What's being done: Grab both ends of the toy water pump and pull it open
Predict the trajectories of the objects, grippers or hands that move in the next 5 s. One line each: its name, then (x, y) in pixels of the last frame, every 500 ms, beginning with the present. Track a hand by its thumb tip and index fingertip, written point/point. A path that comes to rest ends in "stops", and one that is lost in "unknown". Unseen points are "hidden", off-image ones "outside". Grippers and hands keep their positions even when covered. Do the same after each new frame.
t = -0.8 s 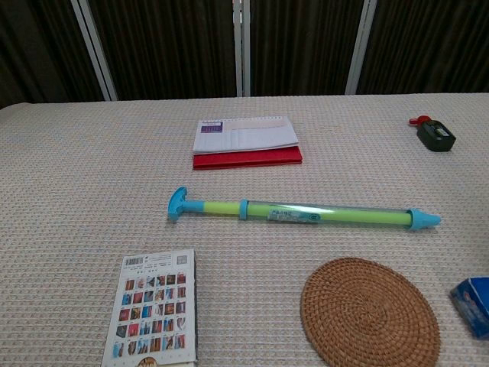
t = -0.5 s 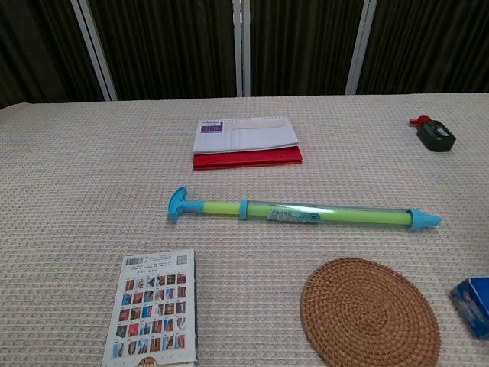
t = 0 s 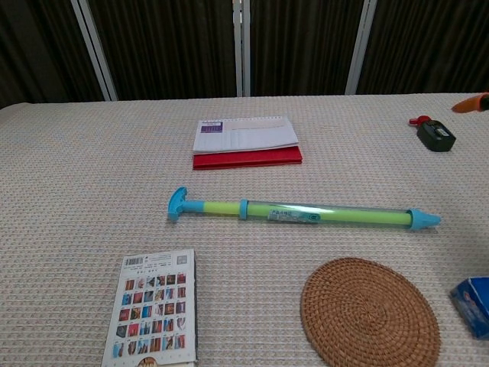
green and blue toy water pump: (303, 213) (303, 213) (303, 213) (303, 212) (300, 209) (293, 214) (288, 213) (283, 212) (280, 212) stops
left robot hand: outside outside outside outside outside (4, 195)/(37, 135) (127, 210)/(144, 182) (165, 222)/(179, 201) (181, 230)/(192, 213) (180, 232)/(188, 217) (176, 227)/(182, 213)
right robot hand: (487, 191)/(453, 109) (383, 232)/(353, 182) (369, 233)/(349, 193) (368, 230)/(355, 206) (366, 224)/(358, 206) (364, 219)/(355, 202) (360, 215)/(349, 198) (355, 213)/(345, 196) (353, 212)/(343, 196) stops

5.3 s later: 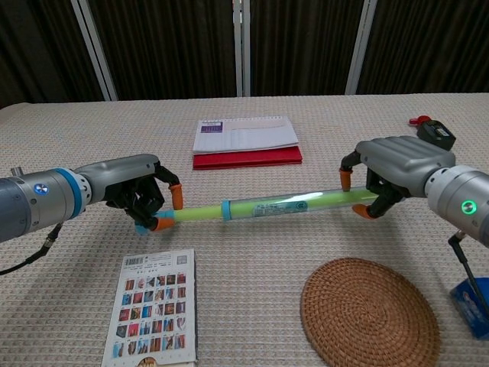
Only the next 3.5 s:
green and blue toy water pump: (277, 206) (273, 195) (271, 188) (270, 182) (271, 176) (269, 178) (259, 194) (258, 197)
left robot hand: (173, 222)/(178, 209) (151, 212)/(157, 199) (125, 209)/(129, 196) (105, 208)/(108, 196) (90, 206)/(94, 194) (80, 207)/(86, 187) (76, 217)/(98, 156) (37, 183)/(57, 102)
right robot hand: (354, 207)/(346, 190) (361, 196)/(354, 180) (373, 187)/(367, 171) (388, 178)/(382, 163) (402, 168)/(396, 153) (413, 167)/(404, 144) (417, 181)/(394, 114) (467, 154)/(445, 58)

